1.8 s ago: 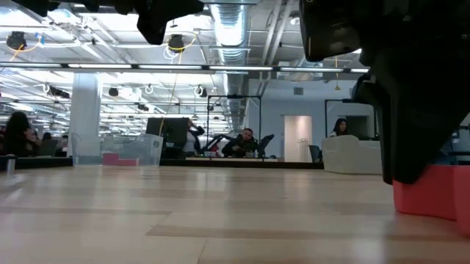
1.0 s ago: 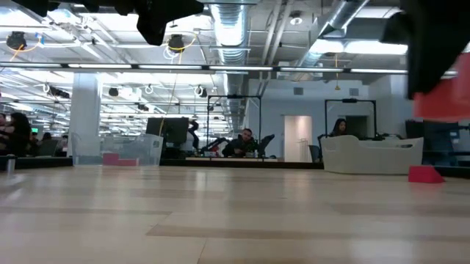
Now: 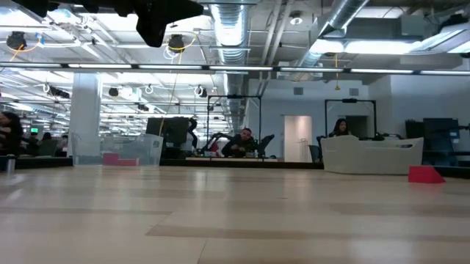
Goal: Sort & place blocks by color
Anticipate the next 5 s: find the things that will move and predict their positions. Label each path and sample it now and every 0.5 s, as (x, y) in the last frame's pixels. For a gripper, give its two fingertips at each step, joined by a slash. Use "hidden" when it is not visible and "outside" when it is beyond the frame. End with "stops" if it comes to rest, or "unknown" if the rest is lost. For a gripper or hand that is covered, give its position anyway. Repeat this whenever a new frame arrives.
red triangular block: (425, 175) (425, 175) (425, 175) (425, 175) (425, 175) (425, 175) (425, 175) (425, 175) (431, 175) (442, 175) (442, 175)
robot's left gripper: (203, 7)/outside (202, 11)/outside (202, 13)/outside (202, 14)/outside (202, 16)/outside (201, 24)/outside (199, 29)/(193, 1) (196, 40)/(190, 13) (196, 42)/(192, 15) stops
robot's right gripper: outside outside outside outside outside outside (432, 116)/(416, 115) (432, 148)/(415, 146) (439, 172)/(418, 169) (453, 188)/(429, 182) (410, 164)/(405, 163)

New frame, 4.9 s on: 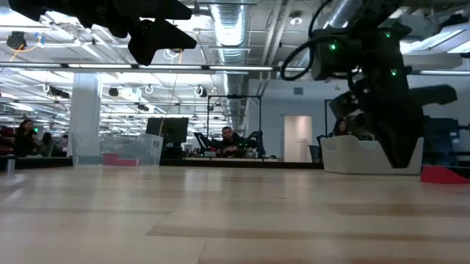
red triangular block: (442, 175) (442, 175) (442, 175) (436, 174) (394, 157) (310, 96) (259, 56) (236, 59) (234, 59) (234, 64) (214, 78)
robot's left gripper: (196, 42)/(191, 16) (196, 43)/(190, 18) (195, 45)/(190, 20) (194, 47)/(189, 22) (195, 46)/(190, 21) (195, 47)/(193, 24) (207, 43)/(212, 15) (227, 56)/(238, 25) (239, 67)/(250, 42) (242, 63)/(245, 54) (232, 77)/(235, 71)
robot's right gripper: (409, 169)/(402, 168) (449, 156)/(426, 155) (469, 175)/(441, 170) (464, 188)/(445, 185) (421, 173)/(412, 172) (307, 116)/(305, 121) (252, 57)/(249, 66) (229, 64)/(228, 73) (226, 62)/(225, 71) (229, 67)/(228, 76) (233, 70)/(234, 90)

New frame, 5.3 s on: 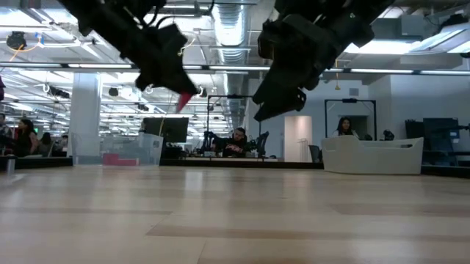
red triangular block: (184, 95) (161, 121) (139, 147) (127, 158) stops
robot's left gripper: (194, 94)/(197, 92) (153, 119)/(158, 119) (136, 147)/(143, 146) (134, 129)/(150, 126) (80, 85)/(84, 74) outside outside outside outside outside outside
robot's right gripper: (254, 100)/(256, 119) (256, 89)/(256, 109) (265, 86)/(264, 103) (271, 90)/(269, 105) (271, 84)/(270, 102) (271, 75)/(268, 95) (271, 70)/(267, 92) (272, 70)/(268, 92) (276, 67)/(270, 91) (274, 67)/(269, 90) (266, 61)/(263, 86)

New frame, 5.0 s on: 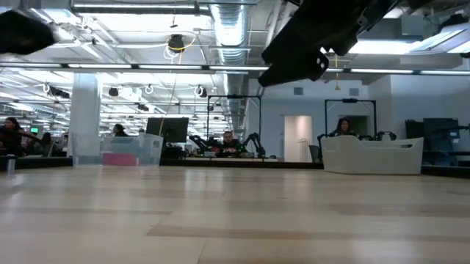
yellow block: hidden (126, 7) hidden hidden hidden (198, 2) (199, 2) (199, 4) (200, 31) (201, 92) (226, 122)
robot's left gripper: outside (128, 28)/(119, 25) (179, 7)/(175, 6) (200, 18)/(199, 17) (202, 11)/(201, 9) (205, 13)/(204, 11) (205, 12)/(204, 10) (205, 19)/(205, 12) (192, 18)/(195, 12) (178, 48)/(179, 40) (166, 87)/(166, 80)
robot's right gripper: (266, 61)/(263, 86) outside/(233, 25) outside/(237, 27) outside/(230, 26) outside/(212, 36) outside/(187, 15) outside/(188, 8) outside (193, 4)/(190, 22) (194, 76)/(195, 90) (209, 114)/(213, 125)

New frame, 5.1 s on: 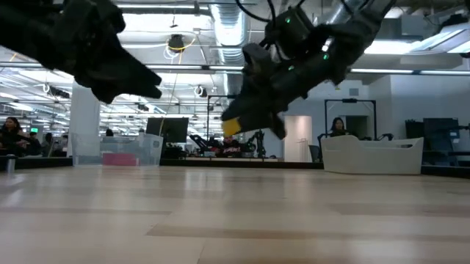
yellow block: (231, 127) (316, 112) hidden hidden hidden hidden hidden hidden hidden hidden hidden
robot's left gripper: (162, 94)/(162, 84) (160, 76)/(158, 57) (160, 76)/(158, 58) (160, 75)/(158, 56) (159, 31)/(155, 6) (149, 24)/(148, 10) (149, 25)/(148, 14) (131, 18)/(130, 14) (127, 16)/(127, 16) (111, 11)/(111, 11) (114, 37)/(114, 37)
robot's right gripper: (218, 118)/(223, 128) (301, 114)/(307, 116) (356, 141)/(364, 139) (355, 144)/(371, 139) (318, 49)/(320, 61) outside/(324, 7) outside/(342, 22) (380, 8)/(361, 32) (374, 28)/(358, 48) (376, 50)/(368, 60) (376, 63)/(376, 63)

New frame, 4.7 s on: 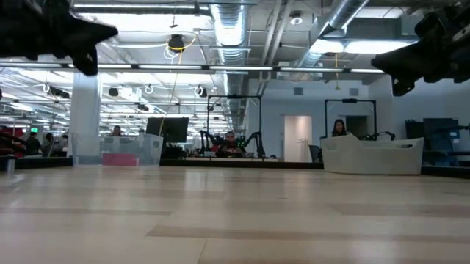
robot's left gripper: (115, 27)/(115, 27) (110, 33)/(110, 33) (103, 30)/(103, 30) (105, 48)/(105, 48) stops

